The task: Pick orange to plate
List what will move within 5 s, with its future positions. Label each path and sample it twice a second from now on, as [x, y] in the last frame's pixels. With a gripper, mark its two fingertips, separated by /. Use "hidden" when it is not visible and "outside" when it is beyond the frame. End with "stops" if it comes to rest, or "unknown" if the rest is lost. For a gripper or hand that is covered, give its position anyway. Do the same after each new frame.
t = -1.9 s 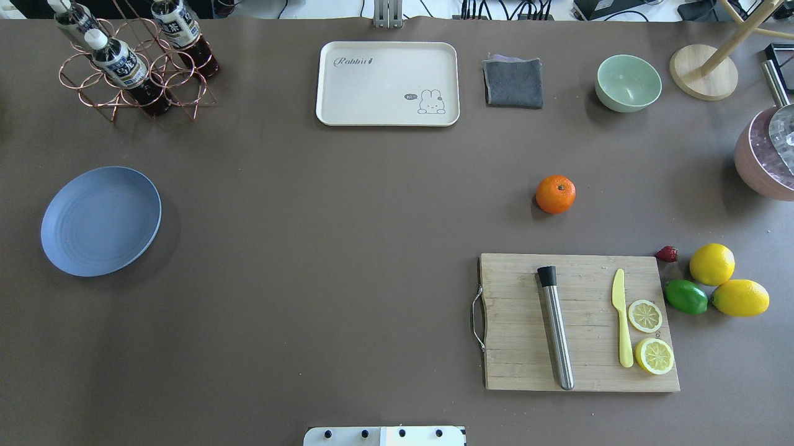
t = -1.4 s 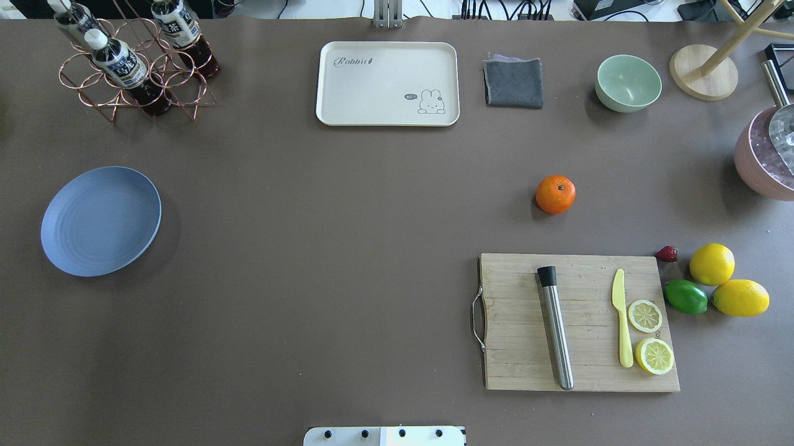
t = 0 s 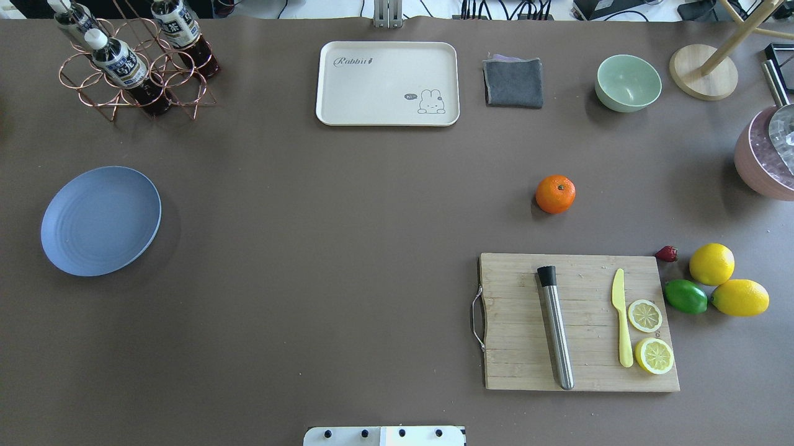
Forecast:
blue plate: [102, 221] [102, 221] [102, 221] [102, 221] [101, 223] [99, 229] [124, 224] [135, 213] [151, 195] [228, 204] [334, 211]
robot's left gripper: outside outside/[7, 167] [2, 186]/[38, 193] [34, 209]/[67, 218] [47, 221]/[69, 228] [63, 225]/[68, 227] [84, 213]/[87, 214] [86, 197]/[88, 197] [104, 187]/[105, 187] [184, 203]/[186, 203] [277, 213]/[279, 212]
robot's right gripper: outside [789, 135]/outside [735, 130]/[781, 133] [703, 134]/[748, 139] [699, 135]/[745, 140] [699, 135]/[744, 140] [699, 135]/[745, 140] [698, 134]/[744, 139] [691, 135]/[737, 140] [633, 141]/[680, 147] [575, 150]/[622, 157]

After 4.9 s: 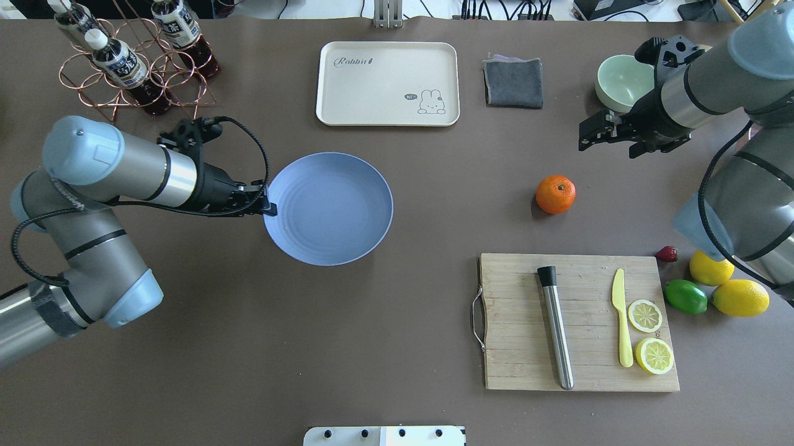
blue plate: [328, 208] [386, 235] [394, 248] stops
orange: [556, 195] [556, 195] [556, 195] [556, 195] [556, 195] [554, 195] [547, 195] [540, 191] [509, 185] [473, 199] [438, 219]
robot's left gripper: [268, 211]/[270, 210] [333, 241]/[335, 240] [338, 252]/[341, 251] [322, 249]/[348, 243] [306, 246]/[345, 236] [306, 246]/[345, 236] [304, 243]/[343, 232] [303, 242]/[342, 231] [290, 224]/[329, 216] [238, 180]/[279, 183] [171, 151]/[214, 159]
robot's right gripper: [579, 149]/[625, 156] [560, 162]/[606, 168] [557, 172]/[603, 177] [548, 183]/[593, 187] [534, 186]/[578, 188] [532, 187]/[575, 189] [524, 195]/[567, 199] [520, 196]/[555, 199] [493, 185]/[528, 187] [432, 196]/[469, 200] [396, 225]/[433, 229]

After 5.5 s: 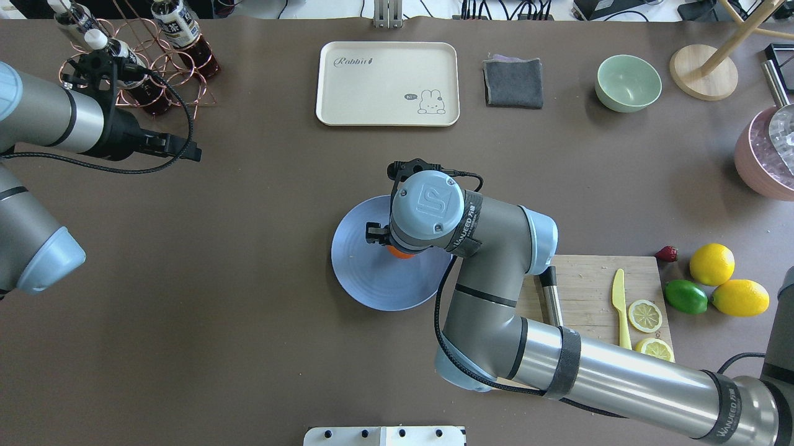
robot's left gripper: [157, 149]/[200, 156] [149, 150]/[191, 155] [147, 152]/[190, 157] [93, 150]/[136, 160] outside outside outside outside stops
robot's right gripper: [383, 239]/[419, 241] [379, 241]/[415, 245] [372, 236]/[417, 244] [432, 199]/[478, 206] [561, 172]/[606, 169] [730, 164]/[775, 156] outside outside outside outside outside

